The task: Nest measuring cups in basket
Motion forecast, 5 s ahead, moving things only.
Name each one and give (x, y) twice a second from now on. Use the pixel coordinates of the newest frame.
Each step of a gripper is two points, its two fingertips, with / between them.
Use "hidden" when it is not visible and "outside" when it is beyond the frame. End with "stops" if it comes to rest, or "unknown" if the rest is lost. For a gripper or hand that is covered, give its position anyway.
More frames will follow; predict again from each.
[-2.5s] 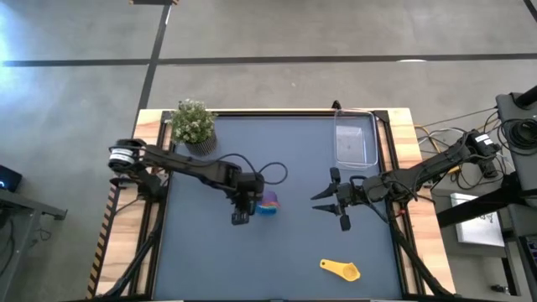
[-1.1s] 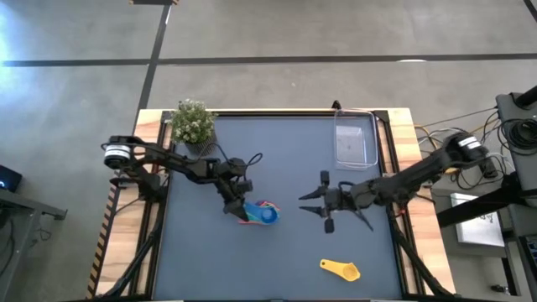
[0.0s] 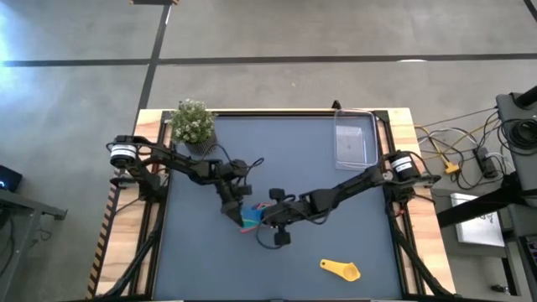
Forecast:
robot's left gripper: (243, 225)/(243, 227) (234, 218)/(234, 221) (231, 184)/(232, 193) (235, 186)/(236, 197) (236, 202)/(237, 214) (237, 198)/(239, 214) (243, 199)/(245, 216) (237, 205)/(242, 221) (236, 206)/(243, 222) (237, 206)/(243, 220) (239, 207)/(242, 215)
robot's right gripper: (263, 220)/(263, 220) (264, 217)/(264, 217) (263, 214)/(263, 214) (262, 211)/(262, 211) (287, 205)/(287, 205) (297, 201)/(297, 201) stops

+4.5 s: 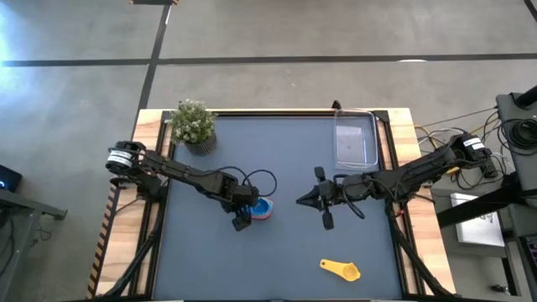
robot's left gripper: (237, 206)/(243, 220) (239, 207)/(242, 215) (242, 202)/(243, 209) (244, 196)/(244, 203) (243, 195)/(243, 207) (235, 185)/(236, 200) (253, 188)/(255, 204) (253, 189)/(254, 205) (259, 195)/(259, 211) (258, 198)/(257, 214) (251, 198)/(250, 213)
robot's right gripper: (296, 202)/(296, 202) (296, 202)/(296, 202) (296, 202)/(296, 202) (296, 202)/(296, 202) (296, 202)/(296, 202) (299, 202)/(299, 202) (326, 223)/(326, 223) (346, 255)/(345, 252) (348, 274)/(346, 263) (349, 275)/(348, 266) (351, 273)/(350, 267)

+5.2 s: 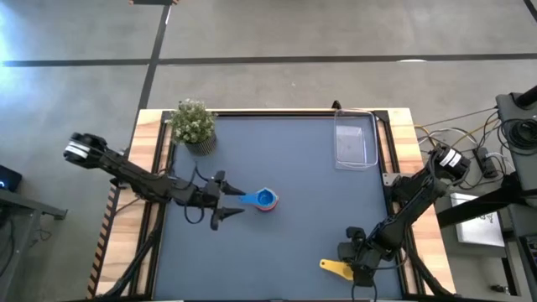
yellow measuring cup: (341, 269) (313, 248) (284, 226) (271, 193) (261, 190) (259, 196) stops
robot's left gripper: (246, 195)/(245, 210) (239, 192)/(237, 204) (237, 193)/(234, 206) (231, 189)/(228, 203) (229, 185)/(226, 199) (230, 187)/(227, 201) (230, 188)/(227, 202) (231, 189)/(228, 203) (233, 190)/(232, 204) (238, 189)/(239, 202) (243, 188)/(244, 202)
robot's right gripper: (350, 271)/(350, 267) (335, 259)/(335, 259) (291, 227)/(291, 227) (275, 187)/(275, 187) (268, 185)/(268, 185) (266, 190)/(266, 190) (264, 191)/(263, 190) (267, 190)/(266, 188) (280, 192)/(279, 190) (300, 201)/(300, 198) (303, 206)/(302, 203)

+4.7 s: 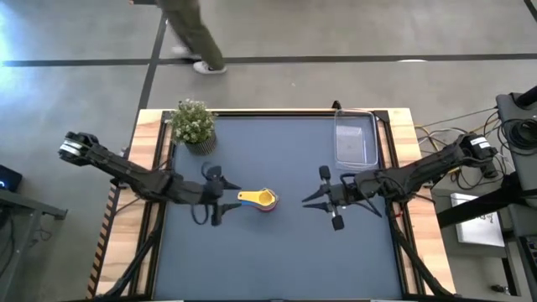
yellow measuring cup: (258, 198) (258, 198) (258, 198) (262, 197) (270, 198) (278, 200) (280, 205) stops
blue measuring cup: (258, 198) (258, 198) (258, 198) (262, 198) (270, 200) (278, 202) (280, 206) (281, 209) (281, 210) hidden hidden
nested green, red and purple measuring cups: (261, 200) (261, 200) (261, 200) (264, 200) (271, 200) (278, 201) (281, 205) stops
robot's left gripper: (241, 190)/(242, 204) (247, 191)/(248, 205) (250, 192)/(251, 210) (250, 196)/(253, 208) (266, 199)/(269, 206) (267, 202)/(270, 211) (272, 211)/(274, 220) (270, 210)/(273, 223) (266, 196)/(269, 209) (258, 191)/(259, 203) (247, 189)/(247, 201)
robot's right gripper: (303, 204)/(302, 201) (304, 208)/(303, 205) (304, 210)/(303, 207) (304, 210)/(303, 207) (304, 210)/(303, 207) (304, 210)/(303, 207) (304, 209)/(303, 206) (304, 209)/(303, 206) (304, 208)/(303, 205) (290, 217)/(289, 212) (278, 229)/(271, 218)

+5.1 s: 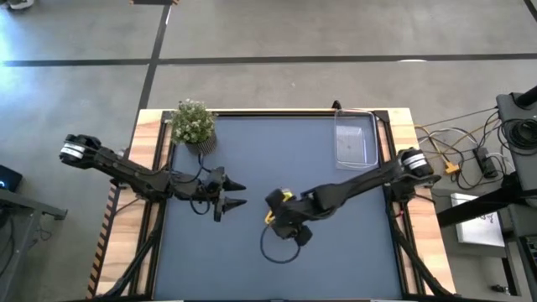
yellow measuring cup: (280, 208) (280, 208) (281, 209) (291, 209) stops
robot's right gripper: (278, 228)/(270, 218) (279, 220)/(271, 211) (262, 212)/(257, 200) (270, 216)/(266, 205) (273, 212)/(270, 199) (292, 207)/(294, 195) (296, 214)/(301, 201) (295, 220)/(303, 203) (293, 223)/(301, 206) (293, 224)/(301, 210) (296, 220)/(299, 214)

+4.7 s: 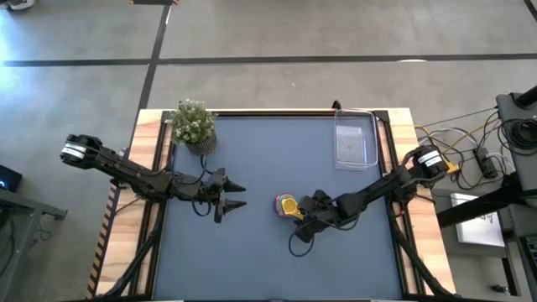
yellow measuring cup: (294, 211) (294, 208) (300, 199) (329, 161) (359, 122) (357, 126) (353, 135) stops
blue measuring cup: (293, 211) (293, 208) (299, 199) (329, 161) (358, 123) hidden hidden hidden (352, 137) stops
nested green, red and purple measuring cups: (289, 210) (289, 207) (294, 197) (324, 160) (355, 123) (352, 128) (349, 137) stops
robot's right gripper: (294, 223)/(300, 212) (296, 220)/(299, 214) (297, 210)/(299, 204) (335, 157)/(340, 153) (357, 140)/(363, 137) (355, 135)/(360, 134) (351, 142)/(356, 141) (348, 143)/(356, 142) (348, 131)/(362, 129) (342, 123)/(351, 116) (336, 161)/(336, 145)

